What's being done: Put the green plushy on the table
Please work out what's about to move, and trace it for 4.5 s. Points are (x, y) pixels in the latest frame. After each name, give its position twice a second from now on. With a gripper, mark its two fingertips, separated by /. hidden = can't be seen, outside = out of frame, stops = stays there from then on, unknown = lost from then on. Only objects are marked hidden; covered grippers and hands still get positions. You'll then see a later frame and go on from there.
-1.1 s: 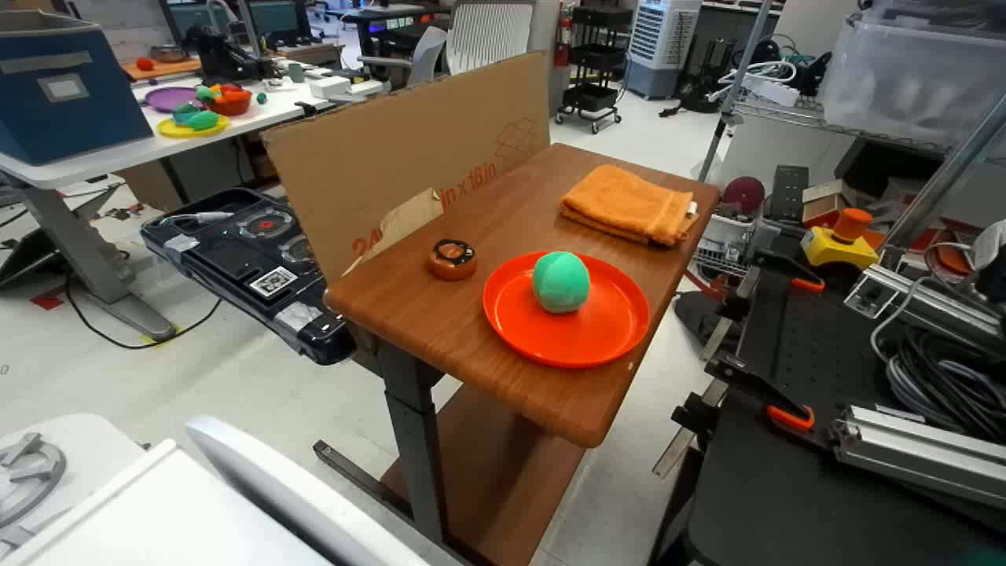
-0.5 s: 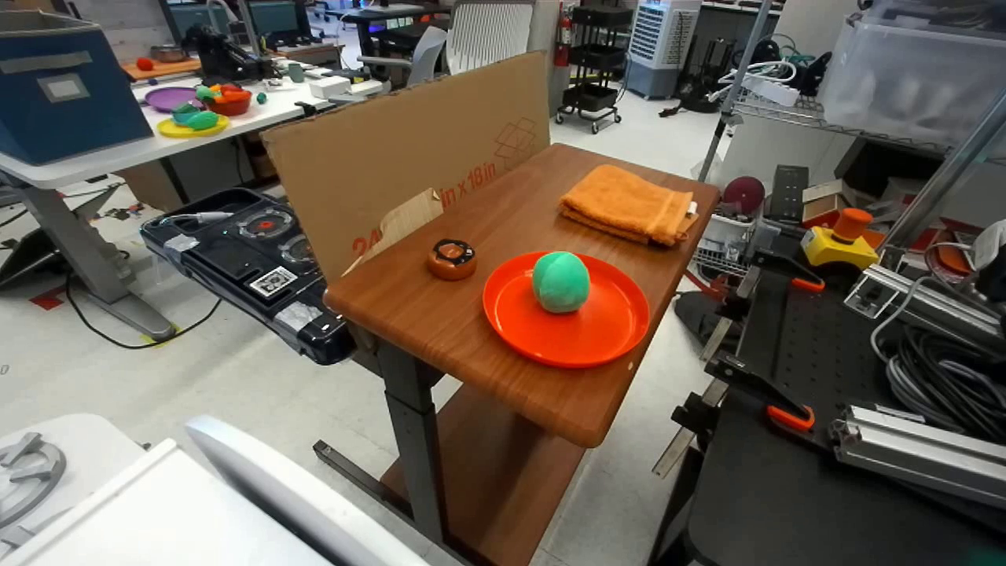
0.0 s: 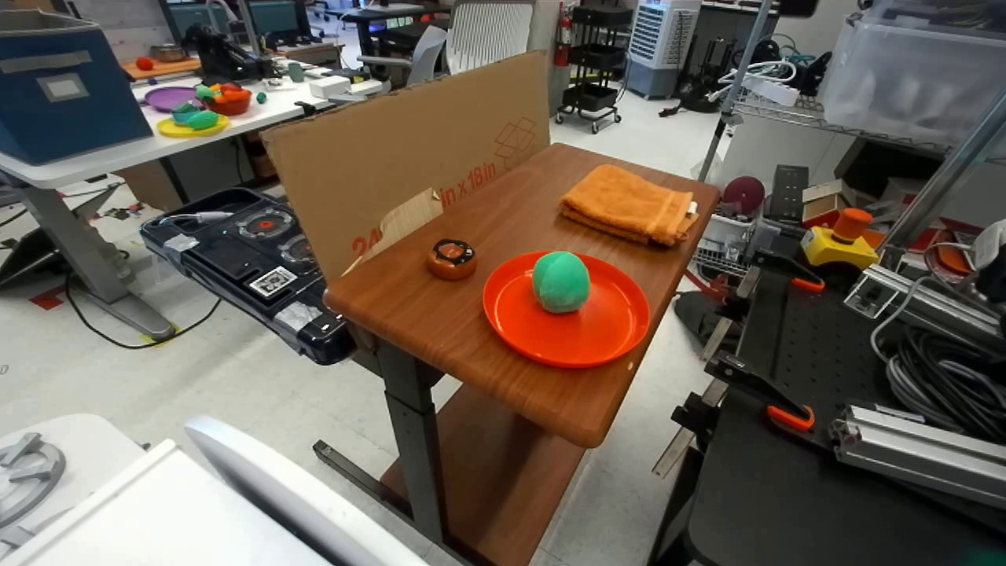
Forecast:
green plush ball: (561, 281) (561, 281) (561, 281) (562, 281) (564, 275) (544, 220) (524, 190) (516, 206) (509, 214) (502, 215)
gripper: outside/(802, 9) (655, 115)/(621, 145) (596, 190)/(558, 230) (577, 238)/(542, 285) (578, 265)/(561, 290) (550, 217)/(541, 226) (526, 160)/(516, 164) (522, 193)/(512, 197) (523, 204)/(493, 217) (560, 182)/(504, 208)

